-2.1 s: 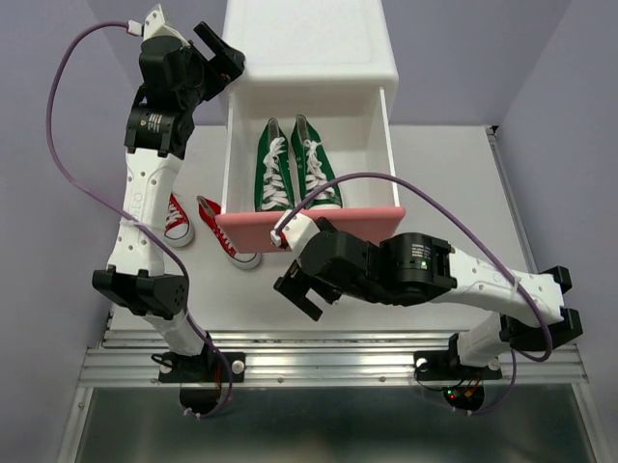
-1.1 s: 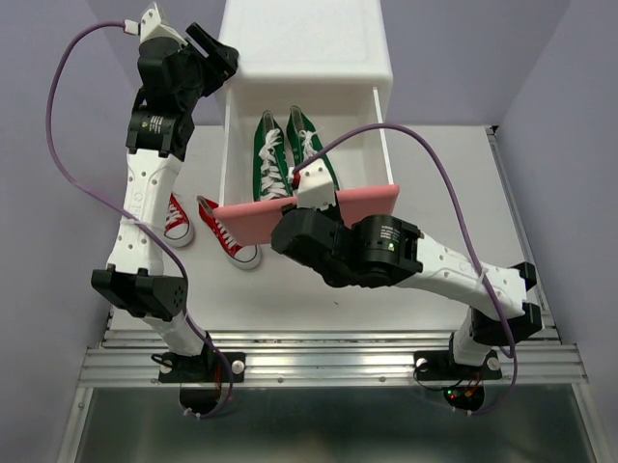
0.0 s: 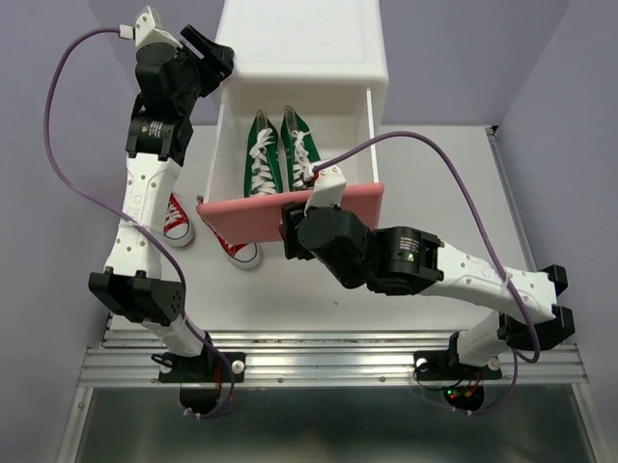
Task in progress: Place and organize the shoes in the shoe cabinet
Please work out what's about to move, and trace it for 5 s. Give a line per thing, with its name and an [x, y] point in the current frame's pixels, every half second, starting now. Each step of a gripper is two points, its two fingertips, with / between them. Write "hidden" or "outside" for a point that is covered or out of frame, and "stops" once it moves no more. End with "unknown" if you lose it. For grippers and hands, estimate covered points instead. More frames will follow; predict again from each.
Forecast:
dark pink drawer: [293, 160] [286, 150] [297, 132] [302, 124] [304, 120] stops
light pink drawer: hidden hidden [302, 181] [302, 181] [302, 181] [302, 181] [302, 181] [302, 181] [304, 191] [307, 211] [307, 223]
green sneaker: [263, 162] [262, 138] [271, 107] hidden hidden hidden hidden hidden hidden hidden hidden
green sneaker: [303, 157] [302, 139] [304, 107] hidden hidden hidden hidden hidden hidden hidden hidden
robot's right gripper: [280, 221]/[303, 214] [285, 182]/[288, 182] [302, 132]/[306, 133] [305, 108]/[310, 108] [288, 125]/[316, 121] [274, 204]/[311, 197] [277, 202]/[312, 205] [286, 182]/[319, 187] [296, 189]/[317, 192] [292, 256]/[315, 255] [294, 292]/[316, 288]

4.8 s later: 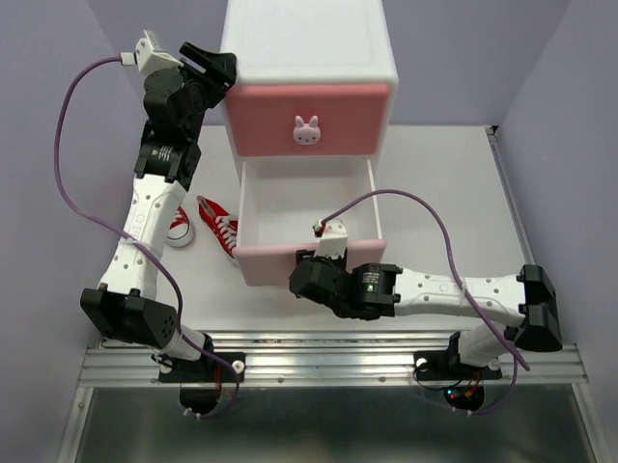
robot's left gripper: [220, 76]/[236, 60] [220, 79]/[236, 62] [220, 78]/[236, 62] [218, 77]/[234, 60] [216, 79]/[234, 60] [215, 86]/[241, 59] [170, 131]/[193, 101] [189, 171]/[212, 144] [205, 223]/[226, 198] [211, 235]/[231, 215] [222, 234]/[222, 234]
robot's right gripper: [295, 281]/[317, 277] [290, 298]/[311, 293] [276, 329]/[310, 316] [256, 298]/[290, 281] [302, 171]/[337, 183] [338, 165]/[372, 182] [347, 168]/[382, 185] [348, 174]/[383, 190] [358, 188]/[394, 205] [360, 190]/[396, 208] [361, 196]/[397, 214]

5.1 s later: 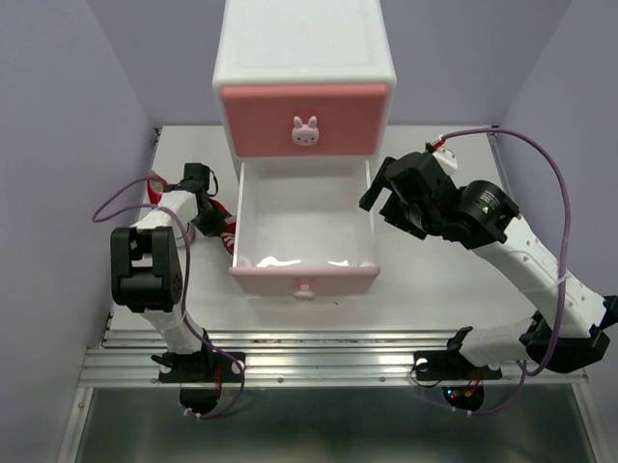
red sneaker: [229, 233] [195, 219] [174, 166] [182, 162] [208, 180] [257, 197] [279, 205] [295, 210] [303, 221] [318, 225] [322, 227]
robot's left gripper: [221, 232]/[221, 232] [181, 216]/[182, 215] [157, 164]/[159, 163] [176, 162]/[177, 161] [194, 183]/[196, 182] [245, 195]/[246, 194] [270, 205]/[271, 205] [285, 212]/[286, 211] [295, 224]/[296, 223] [308, 230]/[310, 229] [315, 229]/[317, 229]
robot's right gripper: [363, 199]/[398, 218] [366, 202]/[401, 221] [365, 202]/[401, 219] [364, 202]/[400, 219] [365, 210]/[400, 225] [364, 210]/[399, 226] [370, 218]/[405, 234] [380, 222]/[415, 239] [384, 222]/[418, 240] [384, 226]/[418, 244] [388, 226]/[421, 246]

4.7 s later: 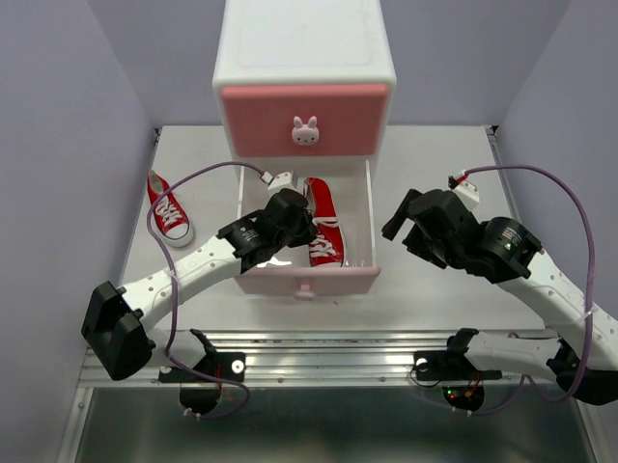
red sneaker: [170, 210] [170, 210] [170, 210] [170, 210] [170, 210] [170, 210] [170, 210] [170, 210] [170, 210] [171, 210] [171, 193]
robot's left gripper: [313, 229]/[315, 228] [316, 224]/[318, 224] [314, 229]/[316, 229] [305, 231]/[322, 230] [300, 210]/[331, 207] [264, 195]/[299, 187] [185, 191]/[213, 169] [146, 206]/[168, 184] [146, 210]/[166, 195] [154, 203]/[157, 201] [144, 182]/[146, 180]

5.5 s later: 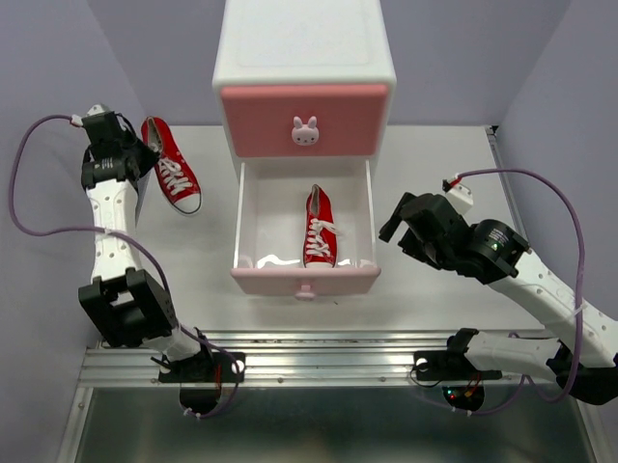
red sneaker: [172, 166] [187, 150] [208, 155] [234, 168] [253, 191] [271, 213] [274, 221] [279, 227] [282, 227] stops
robot's left gripper: [154, 157]/[156, 155] [161, 129]/[163, 127] [178, 137]/[180, 136] [225, 157]/[227, 156] [253, 186]/[256, 185] [256, 200]/[259, 198] [262, 211]/[264, 210] [269, 215]/[271, 214] [275, 216]/[277, 215] [273, 214]/[276, 212] [270, 211]/[290, 201]

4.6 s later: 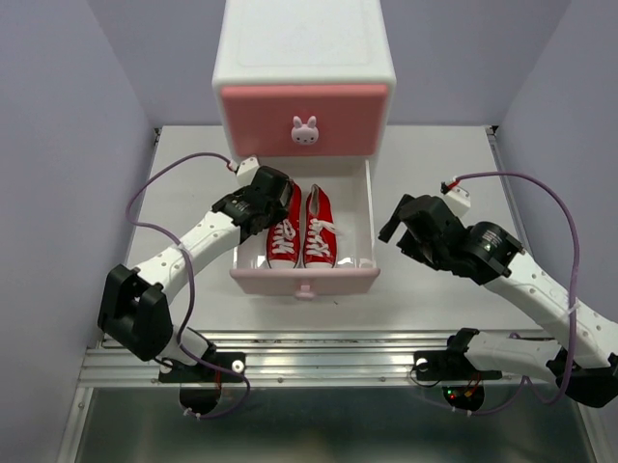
red sneaker: [320, 230] [320, 230] [320, 230] [320, 230] [320, 230] [320, 230] [320, 230] [320, 230] [320, 230] [320, 228] [322, 216]
red sneaker: [284, 228] [284, 228] [285, 228] [285, 228] [285, 228] [285, 228] [285, 228] [285, 228] [285, 228] [285, 227] [288, 216]
robot's left gripper: [272, 214]/[280, 211] [268, 209]/[292, 197] [236, 157]/[268, 136] [179, 104]/[209, 76] [187, 65]/[217, 39] [205, 71]/[236, 51] stops
robot's right gripper: [383, 231]/[416, 249] [383, 230]/[418, 245] [358, 201]/[394, 207] [297, 219]/[328, 205] [270, 311]/[294, 275] [292, 346]/[320, 314] [295, 316]/[334, 310] [293, 304]/[330, 305] [291, 293]/[321, 294] [293, 290]/[316, 290] [298, 273]/[321, 272]

